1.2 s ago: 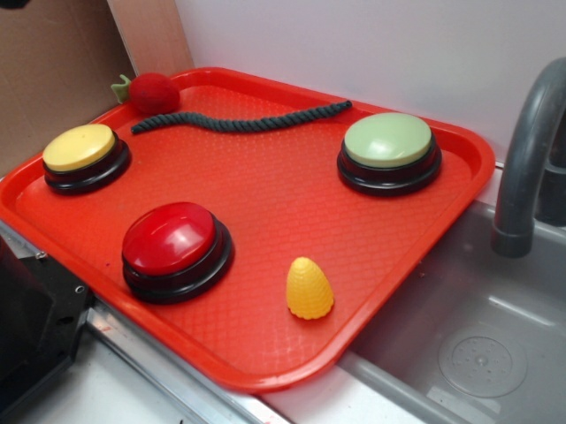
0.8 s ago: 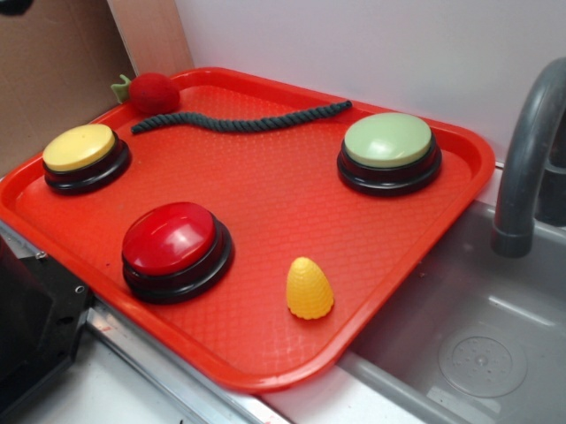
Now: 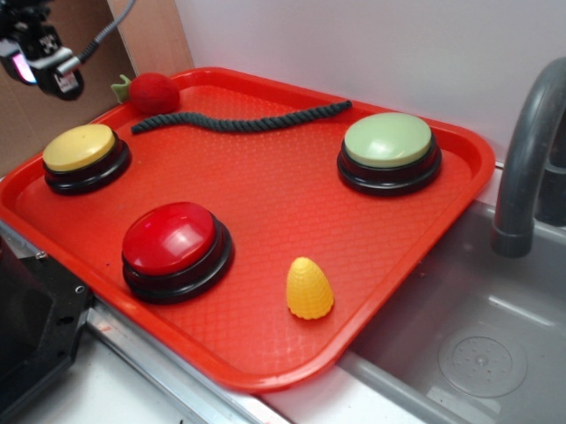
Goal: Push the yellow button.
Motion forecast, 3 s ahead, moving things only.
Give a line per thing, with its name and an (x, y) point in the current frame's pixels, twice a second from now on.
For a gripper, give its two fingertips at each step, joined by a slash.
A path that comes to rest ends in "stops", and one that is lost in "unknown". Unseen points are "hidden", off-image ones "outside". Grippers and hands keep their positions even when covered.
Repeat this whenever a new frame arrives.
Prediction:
robot's right gripper: (45, 81)/(77, 94) (69, 123)/(101, 141) (84, 133)/(121, 153) (91, 122)/(135, 138) (95, 105)/(140, 118) (95, 92)/(140, 105) (95, 83)/(141, 97)

